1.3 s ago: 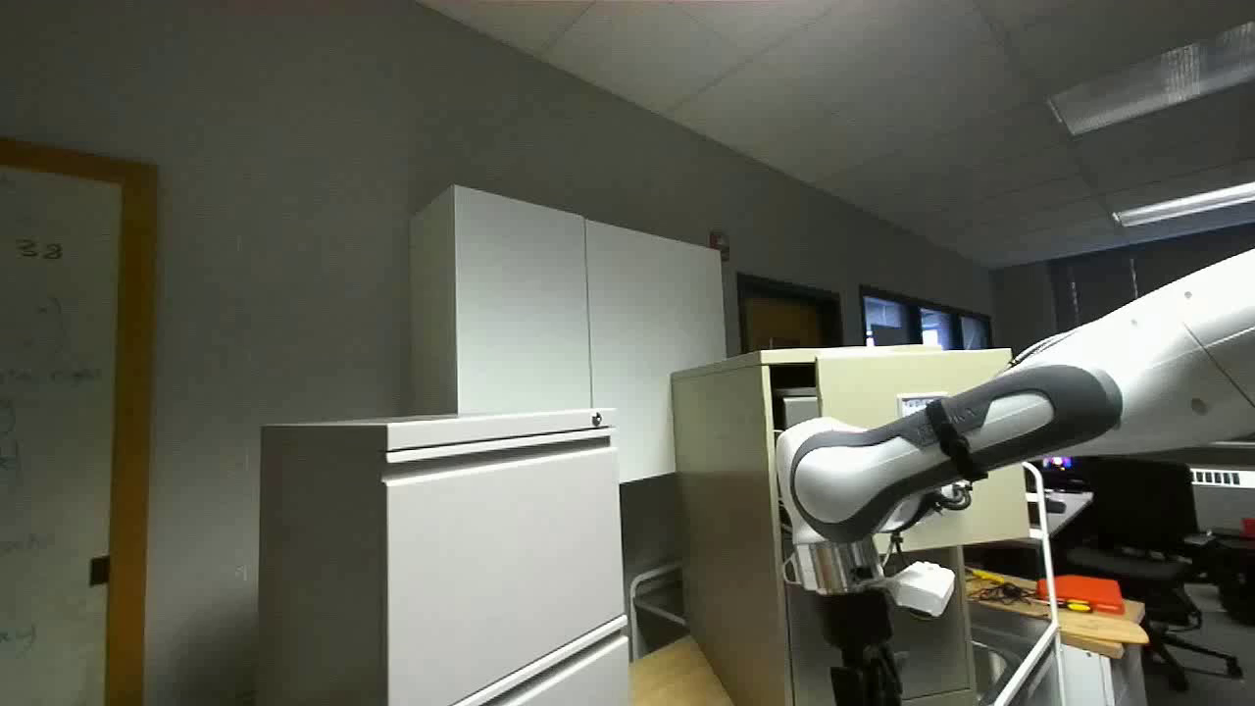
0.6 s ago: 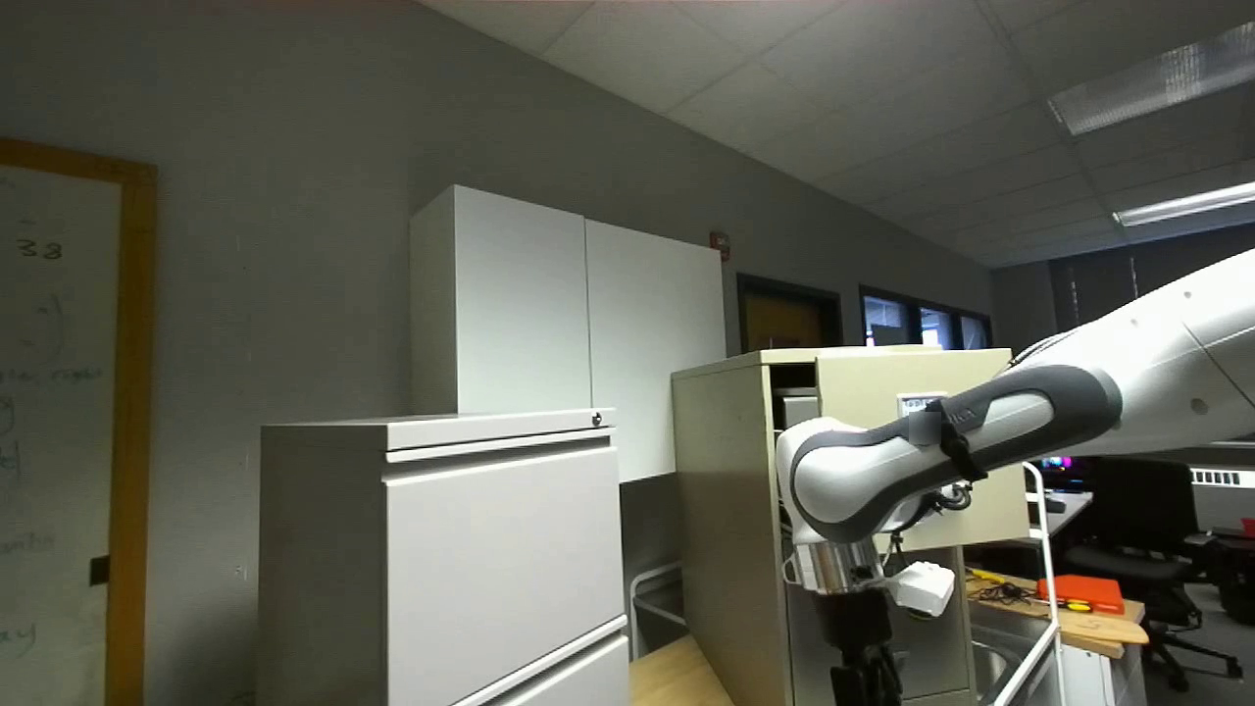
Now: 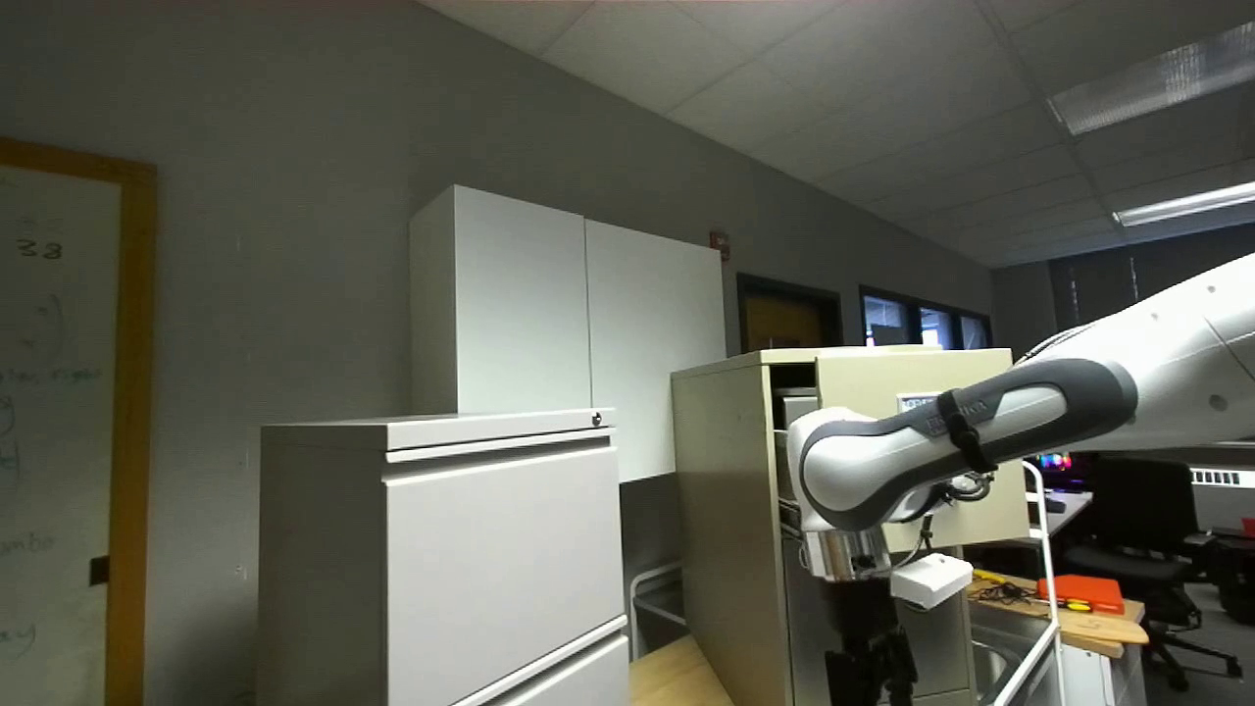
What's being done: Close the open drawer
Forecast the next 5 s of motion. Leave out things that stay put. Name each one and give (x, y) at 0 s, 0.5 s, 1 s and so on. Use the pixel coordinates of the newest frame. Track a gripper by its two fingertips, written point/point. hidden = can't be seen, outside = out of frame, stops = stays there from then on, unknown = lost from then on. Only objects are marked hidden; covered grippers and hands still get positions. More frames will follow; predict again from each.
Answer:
beige filing cabinet drawer: (904, 451) (904, 451) (904, 451) (904, 451) (904, 451) (904, 451) (895, 450) (884, 449) (876, 448) (867, 447) (859, 445)
gripper: outside (922, 696)/outside (904, 647)/(885, 646) (892, 569)/(891, 568) (880, 492)/(879, 492) (895, 467)/(895, 467) (887, 447)/(886, 447) (868, 442)/(867, 442) (845, 432)/(845, 431) (828, 427)/(827, 427) (823, 427)/(823, 427)

